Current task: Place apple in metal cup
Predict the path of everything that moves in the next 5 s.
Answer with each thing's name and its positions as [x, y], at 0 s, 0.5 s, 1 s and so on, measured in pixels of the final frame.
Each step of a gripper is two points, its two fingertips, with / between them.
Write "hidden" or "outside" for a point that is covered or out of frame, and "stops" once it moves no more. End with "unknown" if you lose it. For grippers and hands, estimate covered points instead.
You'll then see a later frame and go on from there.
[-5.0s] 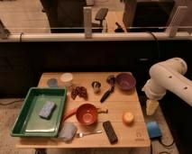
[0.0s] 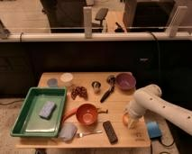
red-yellow apple: [128, 120] [125, 116] [122, 113] [119, 110] [116, 106] [113, 103] [110, 100] [107, 97] [104, 93] [101, 90] [98, 87]
robot's right gripper: [128, 126]/[122, 111] [126, 120]/[122, 112] [122, 111]/[121, 109] [118, 105]/[117, 102] [114, 98]/[113, 96] [110, 93]/[109, 91] [106, 90]/[105, 88] [103, 88]/[102, 86] [100, 85]/[99, 83] [98, 83]/[97, 81] [99, 86]/[96, 80]

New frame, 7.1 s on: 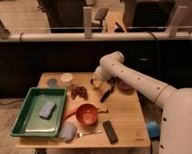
red-yellow apple: [97, 83] [97, 82] [96, 81] [96, 79] [95, 78] [95, 78] [95, 77] [95, 80] stops
robot's right gripper: [94, 81]/[94, 80] [94, 80]/[93, 79] [94, 78]/[93, 77] [94, 77]/[93, 76] [94, 77]/[92, 74] [96, 81]/[90, 69] [98, 83]/[89, 67] stops

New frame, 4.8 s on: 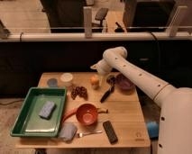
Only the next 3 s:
red-yellow apple: [95, 80] [95, 80] [95, 80] [95, 80] [95, 89] [95, 118] hidden
small metal cup: [95, 84] [95, 84] [95, 84] [95, 84] [95, 93] [95, 123] hidden
robot's right gripper: [98, 83]/[90, 67] [98, 83]/[90, 67] [98, 83]/[90, 67] [98, 83]/[90, 67] [98, 92]/[90, 76] [99, 129]/[90, 111] outside

